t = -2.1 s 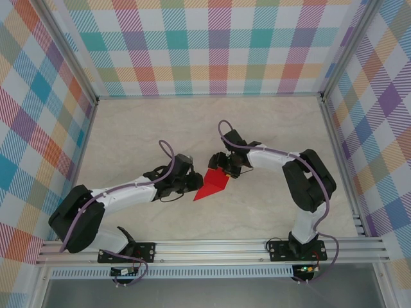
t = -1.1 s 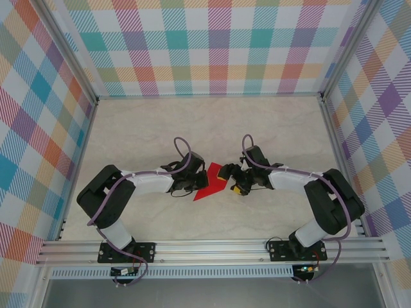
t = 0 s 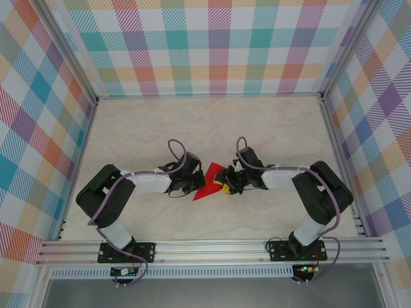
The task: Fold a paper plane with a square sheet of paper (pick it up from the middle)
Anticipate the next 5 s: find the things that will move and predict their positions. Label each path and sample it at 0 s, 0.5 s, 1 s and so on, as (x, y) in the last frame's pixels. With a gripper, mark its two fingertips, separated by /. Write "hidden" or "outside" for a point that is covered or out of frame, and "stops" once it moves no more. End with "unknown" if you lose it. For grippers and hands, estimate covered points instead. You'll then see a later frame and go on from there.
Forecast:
robot's left gripper: (203, 183)/(203, 183) (199, 182)/(205, 180) (191, 184)/(202, 185) (198, 182)/(207, 188) (204, 184)/(209, 189) (207, 187)/(208, 188) (211, 188)/(211, 189) (210, 190)/(210, 190) (209, 188)/(209, 188) (208, 188)/(208, 188) (204, 189)/(207, 188)
robot's right gripper: (214, 182)/(219, 187) (218, 184)/(218, 184) (217, 181)/(217, 181) (215, 176)/(215, 176) (214, 176)/(214, 176) (212, 173)/(219, 180) (218, 174)/(229, 182) (216, 177)/(226, 182) (215, 180)/(222, 184) stops

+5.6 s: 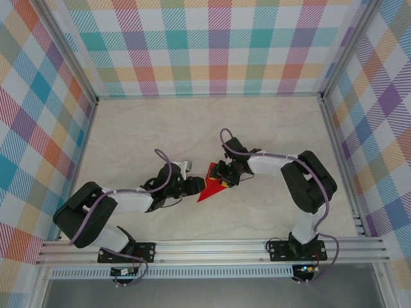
robot's right gripper: (211, 179)/(220, 183) (211, 178)/(220, 184) (211, 179)/(220, 184) (212, 180)/(220, 184) (214, 181)/(221, 185) (213, 181)/(221, 185) (213, 182)/(221, 186) (212, 178)/(220, 182) (213, 170)/(216, 171) (211, 179)/(212, 180) (213, 179)/(214, 180)

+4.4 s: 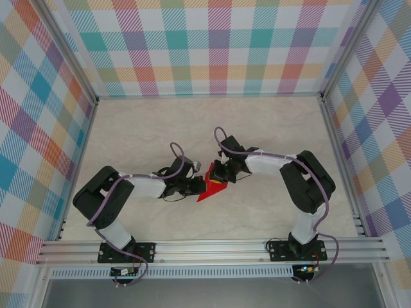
robot's right gripper: (211, 179)/(212, 180) (213, 180)/(214, 180) (214, 180)/(215, 180) (210, 182)/(211, 182) (210, 185)/(211, 185) (217, 176)/(218, 176) (212, 175)/(213, 175) (219, 172)/(220, 172) (220, 162)/(221, 163) (219, 173)/(220, 173) (229, 164)/(229, 164)

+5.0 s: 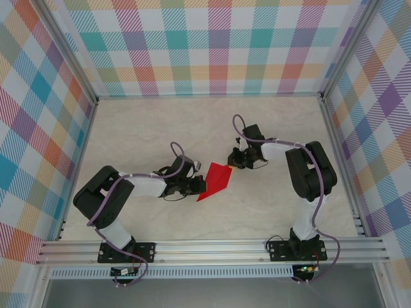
robot's left gripper: (205, 188)/(205, 188) (205, 188)/(205, 188) (205, 188)/(205, 188) (203, 185)/(205, 184) (205, 194)/(207, 193) (203, 193)/(205, 193) (201, 195)/(202, 194) (204, 192)/(205, 192) (201, 197)/(203, 196) (200, 196)/(202, 196) (197, 198)/(198, 198)
robot's right gripper: (229, 164)/(229, 164) (218, 175)/(220, 176) (210, 182)/(211, 183) stops

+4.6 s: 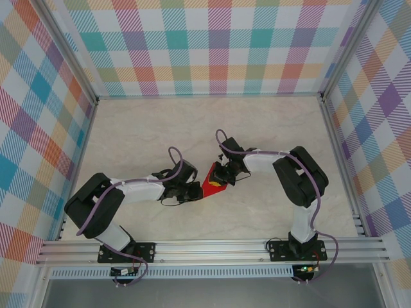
robot's left gripper: (200, 197)/(201, 196) (196, 199)/(197, 199) (201, 191)/(202, 191) (201, 194)/(201, 194) (201, 194)/(201, 194) (201, 194)/(201, 194) (200, 194)/(200, 194) (200, 195)/(200, 195) (200, 195)/(200, 195) (200, 195)/(200, 195) (205, 187)/(207, 187)
robot's right gripper: (211, 183)/(212, 184) (211, 184)/(212, 184) (211, 184)/(212, 184) (211, 183)/(212, 183) (206, 185)/(207, 185) (204, 189)/(205, 190) (207, 186)/(208, 187) (226, 169)/(227, 169) (224, 166)/(225, 167) (212, 181)/(213, 181) (211, 180)/(212, 180)

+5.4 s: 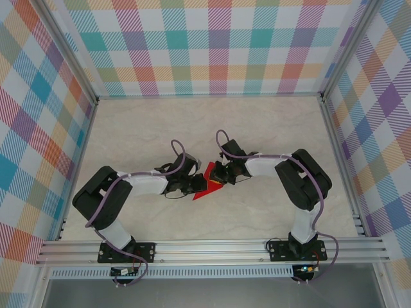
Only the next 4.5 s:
folded red paper: (211, 179) (211, 179) (211, 180) (212, 181) (212, 180) (212, 173) (211, 160) (204, 157) (202, 157) (197, 157)
robot's left gripper: (205, 187)/(206, 187) (201, 193)/(202, 193) (195, 200)/(196, 200) (187, 186)/(195, 184) (175, 175)/(192, 170) (169, 174)/(188, 167) (181, 172)/(193, 161) (194, 165)/(199, 157) (199, 163)/(201, 160) (197, 162)/(198, 162)
robot's right gripper: (211, 180)/(212, 180) (211, 180)/(213, 180) (211, 180)/(213, 180) (212, 168)/(219, 172) (215, 172)/(223, 177) (212, 172)/(214, 174) (212, 152)/(212, 152) (203, 147)/(204, 148) (200, 148)/(201, 150) (203, 151)/(208, 157)

